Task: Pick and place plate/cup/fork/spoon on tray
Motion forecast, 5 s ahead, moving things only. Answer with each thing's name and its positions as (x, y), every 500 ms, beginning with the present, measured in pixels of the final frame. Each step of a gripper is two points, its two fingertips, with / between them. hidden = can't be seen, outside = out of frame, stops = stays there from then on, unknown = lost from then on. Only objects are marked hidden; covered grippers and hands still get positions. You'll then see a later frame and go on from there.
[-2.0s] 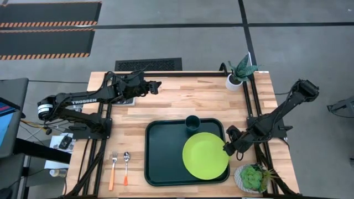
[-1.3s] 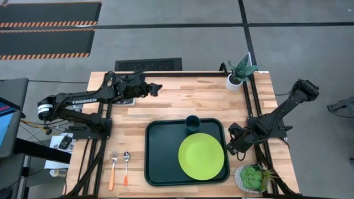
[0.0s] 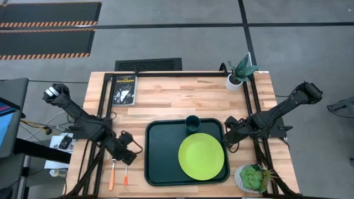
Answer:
robot's left gripper: (127, 156)/(133, 160) (121, 156)/(127, 159) (124, 152)/(130, 156) (121, 148)/(127, 152) stops
robot's right gripper: (223, 138)/(227, 134) (223, 138)/(227, 134) (223, 138)/(227, 134) (221, 135)/(225, 132) (218, 133)/(222, 130) stops

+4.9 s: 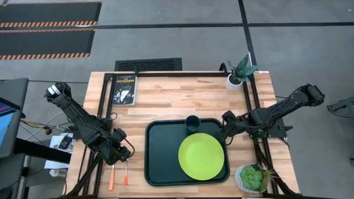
robot's left gripper: (121, 147)/(126, 152) (119, 151)/(125, 155) (114, 165)/(121, 168) (109, 166)/(117, 168) (110, 166)/(119, 168) (114, 166)/(122, 167) (110, 165)/(118, 167) (108, 169)/(113, 171) (115, 167)/(118, 168) (119, 166)/(119, 167) (123, 162)/(123, 162)

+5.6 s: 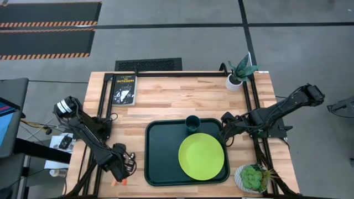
fork with orange handle: (120, 167) (119, 160) (123, 155) (136, 149) (148, 144) (159, 147) (166, 151) (168, 154) stops
robot's left gripper: (121, 163)/(121, 164) (120, 157)/(120, 157) (125, 152)/(125, 152) (136, 145)/(136, 145) (151, 138)/(151, 138) (159, 143)/(159, 143) (166, 147)/(167, 147) (167, 149)/(168, 149) stops

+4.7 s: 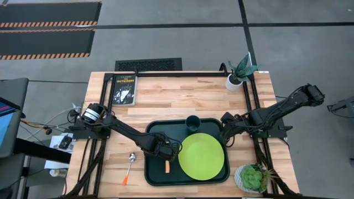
robot's left gripper: (167, 150)/(167, 150) (166, 151)/(167, 151) (164, 151)/(168, 151) (166, 148)/(170, 148) (163, 149)/(168, 149) (148, 160)/(154, 162) (129, 166)/(138, 168) (127, 163)/(136, 166) (129, 165)/(135, 167) (133, 167)/(133, 167) (133, 165)/(133, 165)

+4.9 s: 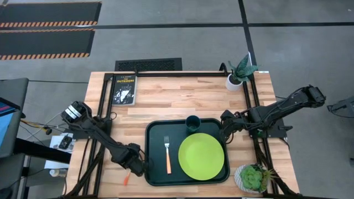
spoon with orange handle: (132, 168) (141, 159) (153, 152) (159, 154) stops
robot's left gripper: (133, 165)/(133, 165) (142, 154)/(142, 154) (154, 144)/(155, 144) (161, 151)/(161, 151) (161, 150)/(161, 150) (160, 151)/(160, 151) (159, 150)/(159, 150) (160, 150)/(160, 150) (160, 149)/(161, 149) (162, 145)/(163, 145) (164, 128)/(165, 128)
robot's right gripper: (218, 131)/(222, 127) (218, 130)/(222, 126) (218, 130)/(222, 125) (218, 130)/(222, 125) (218, 129)/(222, 125) (218, 129)/(223, 124) (218, 128)/(223, 124) (218, 128)/(223, 124) (218, 128)/(223, 124) (217, 126)/(221, 121) (219, 113)/(221, 105)

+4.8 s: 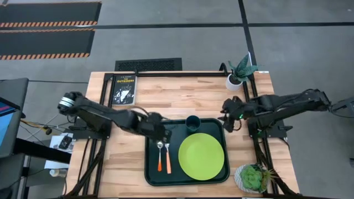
robot's left gripper: (164, 135)/(165, 135) (160, 118)/(160, 119) (154, 105)/(154, 106) (142, 105)/(142, 106) (137, 114)/(137, 115) (137, 117)/(136, 118) (139, 116)/(138, 117) (139, 113)/(139, 114) stops
robot's right gripper: (217, 119)/(220, 113) (226, 105)/(227, 97) (260, 87)/(260, 80) (257, 91)/(255, 86) (237, 105)/(236, 99) (223, 116)/(222, 110) stops

